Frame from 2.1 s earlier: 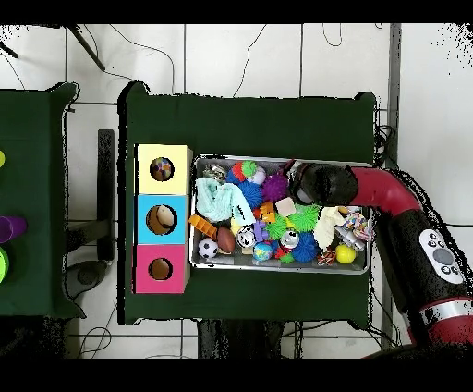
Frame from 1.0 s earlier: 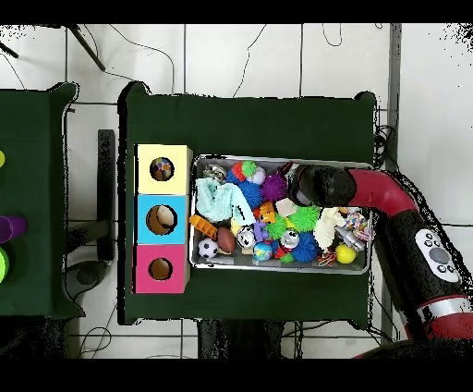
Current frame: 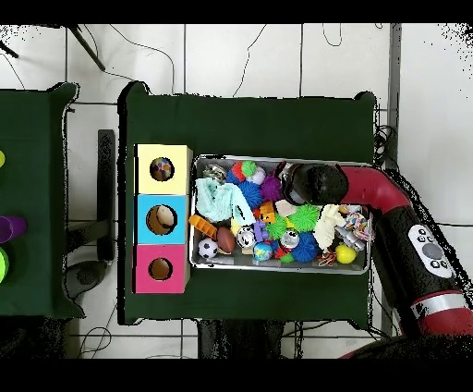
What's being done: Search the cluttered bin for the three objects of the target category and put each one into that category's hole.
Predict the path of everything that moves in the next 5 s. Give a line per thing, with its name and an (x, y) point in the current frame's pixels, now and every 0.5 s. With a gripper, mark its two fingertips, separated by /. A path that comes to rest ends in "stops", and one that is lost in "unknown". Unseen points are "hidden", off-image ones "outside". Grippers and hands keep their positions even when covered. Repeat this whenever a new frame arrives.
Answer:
purple spiky ball: (273, 188) (273, 188) (272, 188) (269, 191) (267, 192) (265, 192) (265, 192) (265, 192) (262, 193) stops
gripper: (285, 176)/(285, 176) (287, 176)/(287, 176) (286, 181)/(286, 181) (277, 187)/(277, 187) (273, 184)/(273, 184) (270, 186)/(270, 186) (272, 190)/(272, 190) (274, 189)/(274, 189) (270, 189)/(270, 189) (269, 192)/(269, 192) (270, 196)/(270, 196)

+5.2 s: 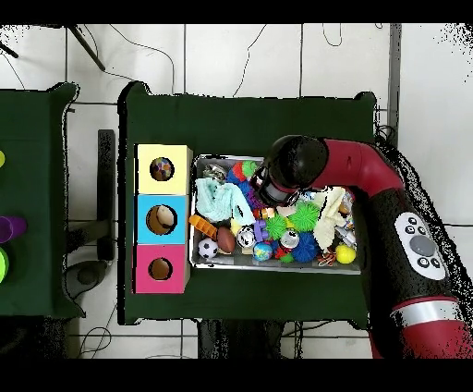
gripper: (269, 196)/(269, 196) (261, 195)/(261, 195) (250, 192)/(263, 199) (251, 192)/(264, 200) (256, 190)/(269, 198) (266, 186)/(277, 194) (262, 188)/(273, 196) (256, 189)/(267, 196) stops

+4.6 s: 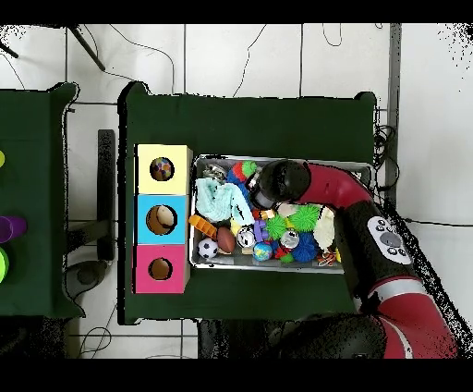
orange toy brick: (264, 214) (264, 212) (265, 210) (265, 210) (265, 210) (265, 210) (266, 210) (268, 211) (271, 214) (274, 215) (277, 215)
gripper: (253, 188)/(264, 196) (252, 186)/(262, 194) (251, 184)/(262, 192) (251, 182)/(262, 189) (251, 182)/(262, 189) (252, 182)/(263, 189) (252, 183)/(263, 191) (253, 191)/(264, 199) (256, 198)/(268, 207) (261, 198)/(272, 206) (276, 196)/(286, 205)

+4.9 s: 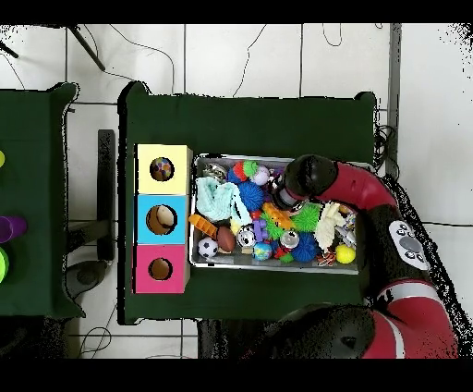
orange toy brick: (277, 215) (278, 212) (274, 210) (264, 209) (264, 208) (264, 208) (264, 208) (263, 205) stops
gripper: (273, 196)/(283, 205) (278, 196)/(288, 205) (273, 194)/(283, 204) (262, 192)/(273, 201) (268, 187)/(279, 196) (284, 190)/(294, 200) (280, 194)/(291, 204) (274, 195)/(285, 204) (273, 196)/(284, 205) (277, 190)/(288, 199) (277, 188)/(288, 197)

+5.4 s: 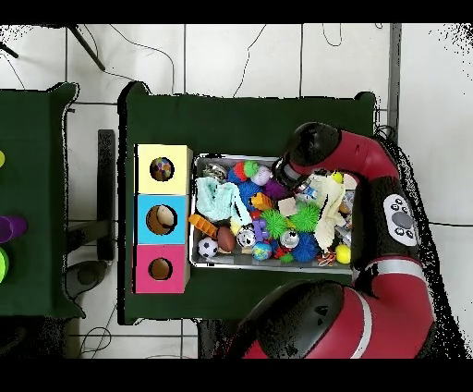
purple spiky ball: (276, 186) (276, 184) (276, 183) (276, 183) (276, 183) (277, 183) (277, 183) (277, 184) (277, 184) (271, 183) (263, 184)
gripper: (278, 185)/(288, 194) (280, 179)/(290, 188) (280, 176)/(290, 185) (280, 176)/(290, 185) (280, 175)/(291, 184) (279, 178)/(284, 182) (281, 180)/(281, 180) (282, 182)/(282, 182) (285, 182)/(285, 182) (279, 180)/(279, 180) (271, 180)/(271, 180)

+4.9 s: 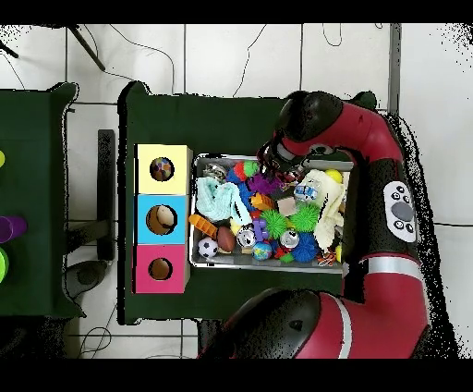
purple spiky ball: (263, 183) (263, 188) (273, 206) (281, 224) (280, 233) (274, 240) (268, 247) (262, 249) (261, 249) stops
orange toy brick: (262, 201) (262, 203) (265, 208) stops
gripper: (271, 180)/(271, 180) (271, 184)/(271, 184) (283, 203)/(283, 203) (293, 223)/(293, 223) (294, 232)/(294, 232) (287, 239)/(287, 239) (281, 245)/(281, 245) (274, 248)/(274, 248) (273, 248)/(273, 248) (271, 246)/(271, 246) (271, 244)/(271, 244)

